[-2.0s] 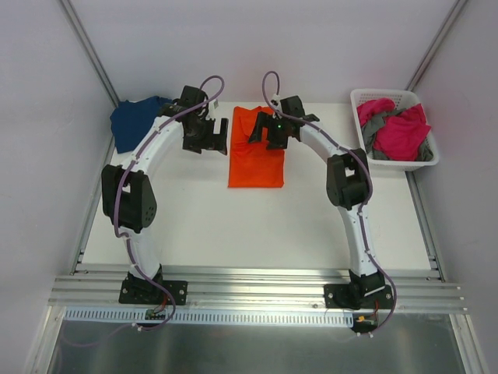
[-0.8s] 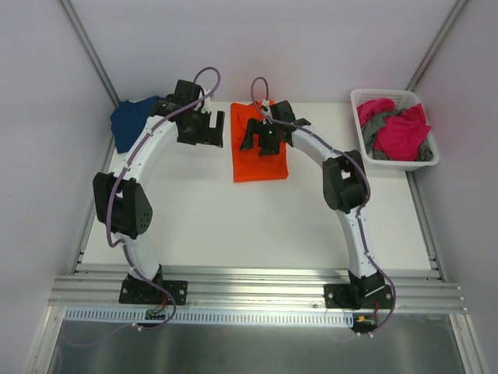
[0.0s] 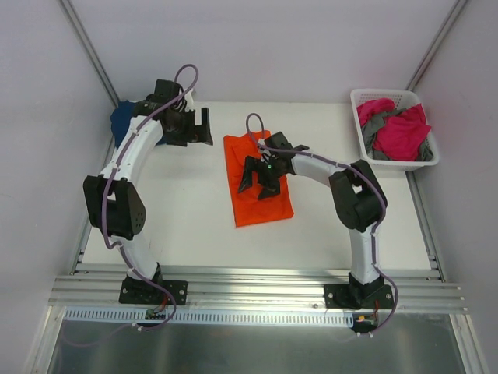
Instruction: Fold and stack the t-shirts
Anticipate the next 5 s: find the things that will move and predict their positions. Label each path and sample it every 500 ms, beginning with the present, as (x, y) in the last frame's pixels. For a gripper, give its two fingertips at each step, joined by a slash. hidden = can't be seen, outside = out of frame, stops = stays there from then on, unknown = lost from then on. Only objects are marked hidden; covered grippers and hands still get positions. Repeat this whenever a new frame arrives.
robot's left gripper: (187, 144)/(212, 143) (186, 155)/(211, 153) (182, 153)/(208, 152) (185, 199)/(207, 194) (202, 212)/(214, 208) (210, 218)/(223, 213) (215, 217)/(226, 213) (222, 218)/(229, 215) (222, 221)/(227, 219) (225, 221)/(226, 221) (226, 212)/(227, 212)
robot's right gripper: (239, 192)/(258, 198) (229, 190)/(248, 194) (226, 192)/(246, 194) (260, 208)/(281, 207) (271, 217)/(290, 218) (274, 217)/(283, 217) (273, 218)/(279, 219) (273, 218)/(278, 218) (272, 218)/(278, 218) (272, 216)/(276, 217) (271, 210)/(271, 210)

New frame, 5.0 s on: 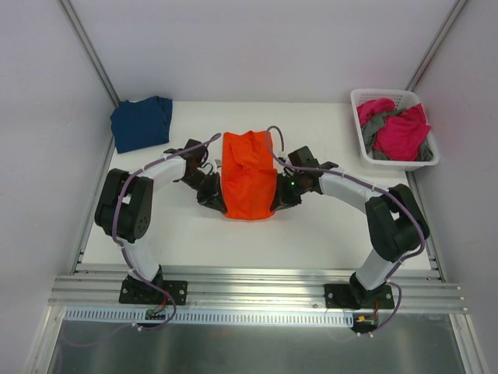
orange t-shirt: (248, 176) (248, 176) (248, 174) (247, 168) (247, 162) (248, 148) (249, 136) (247, 142) (242, 157) (238, 183) (239, 191)
robot's left gripper: (226, 211)/(227, 211) (220, 205)/(221, 205) (217, 180)/(217, 180) (220, 153)/(221, 152) (223, 144)/(223, 144) (225, 129)/(225, 129) (225, 115)/(225, 115) (218, 141)/(219, 141) (214, 179)/(214, 179) (211, 217)/(212, 217) (199, 232)/(220, 218)
robot's right gripper: (271, 209)/(271, 209) (273, 203)/(273, 203) (274, 188)/(274, 188) (270, 160)/(270, 160) (273, 152)/(273, 152) (271, 135)/(271, 135) (274, 128)/(274, 128) (271, 150)/(271, 150) (273, 178)/(273, 178) (274, 210)/(274, 210) (262, 223)/(280, 225)

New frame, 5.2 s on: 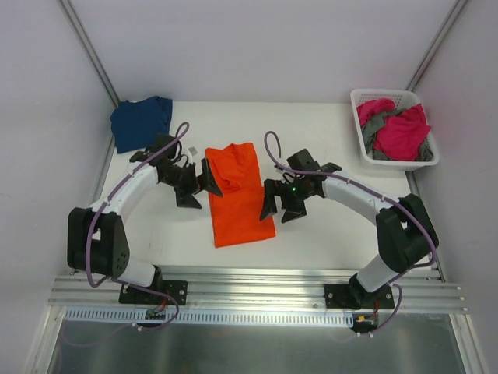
robot's left gripper: (201, 206)/(222, 195) (208, 191)/(218, 185) (209, 197)/(218, 191) (210, 202)/(219, 196) (214, 201)/(221, 196) (213, 208)/(221, 202) (211, 204)/(219, 199) (212, 202)/(219, 198) (213, 201)/(219, 198) (215, 201)/(215, 201) (213, 201)/(213, 201)
robot's right gripper: (261, 219)/(281, 221) (263, 196)/(284, 200) (269, 194)/(289, 200) (270, 187)/(290, 194) (269, 187)/(289, 194) (268, 183)/(288, 190) stops

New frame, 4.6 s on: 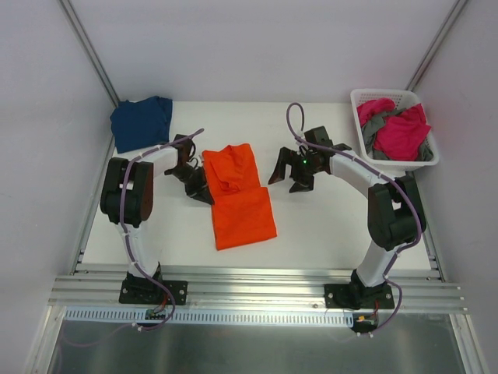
orange t-shirt: (238, 197) (237, 196) (230, 198) (229, 199) (228, 200) (227, 200) (229, 199) (233, 196) stops
robot's left gripper: (213, 203)/(214, 203) (212, 201)/(213, 201) (204, 202)/(204, 202) (201, 208)/(201, 208) (200, 208)/(200, 208) (200, 208)/(200, 207) (201, 201)/(202, 201) (189, 203)/(213, 195) (184, 212)/(208, 203) (185, 235)/(209, 223) (189, 236)/(211, 224)
robot's right gripper: (270, 183)/(289, 190) (269, 180)/(288, 188) (268, 179)/(288, 187) (247, 163)/(264, 171) (216, 168)/(231, 176) (220, 169)/(235, 177) (231, 171)/(247, 180) (234, 169)/(251, 176) (252, 182)/(272, 185) (250, 227)/(271, 229) (240, 236)/(260, 238)

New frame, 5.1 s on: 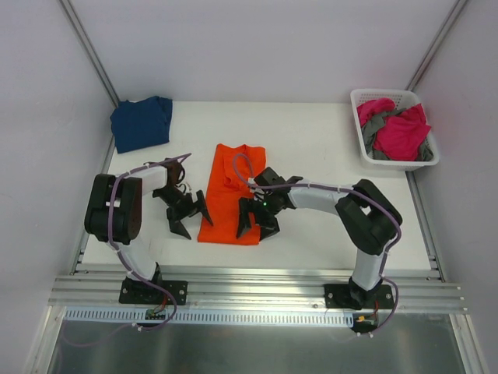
orange t-shirt: (234, 196) (233, 194) (233, 192) (240, 187) (243, 188) (243, 190) (241, 188) (241, 185) (246, 180) stops
robot's left gripper: (191, 237)/(212, 224) (201, 232)/(209, 226) (207, 232)/(212, 229) (226, 224)/(229, 222) (224, 230)/(227, 228) (224, 229)/(227, 227) (225, 229)/(227, 227) (221, 225)/(223, 224) (221, 209)/(223, 208) (229, 183)/(231, 182) (226, 183)/(228, 183)
robot's right gripper: (237, 237)/(257, 240) (229, 236)/(243, 238) (242, 232)/(259, 233) (250, 243)/(268, 244) (256, 239)/(273, 241) (257, 239)/(272, 240) (257, 232)/(257, 232) (258, 225)/(259, 224) (261, 219)/(261, 219) (268, 181)/(269, 181) (267, 182)/(268, 182)

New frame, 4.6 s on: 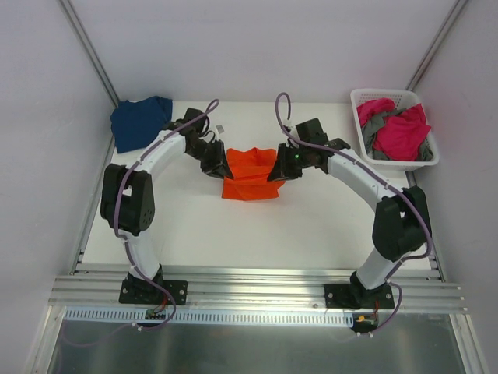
orange t-shirt: (252, 175) (249, 181) (246, 188) (245, 193) (245, 196) (245, 196) (246, 197) (248, 194) (253, 184) stops
robot's left gripper: (230, 179)/(232, 178) (224, 188)/(226, 187) (223, 219)/(225, 218) (223, 230)/(225, 229) (212, 233)/(234, 219) (197, 182)/(220, 174) (203, 178)/(224, 169) (221, 197)/(241, 190) (230, 220)/(250, 212) (243, 217)/(263, 209) (237, 203)/(257, 194)
robot's right gripper: (269, 180)/(270, 180) (266, 185)/(266, 185) (263, 229)/(263, 229) (261, 237)/(261, 237) (250, 230)/(271, 232) (247, 190)/(267, 190) (248, 159)/(265, 163) (247, 161)/(263, 169) (252, 146)/(267, 156) stops

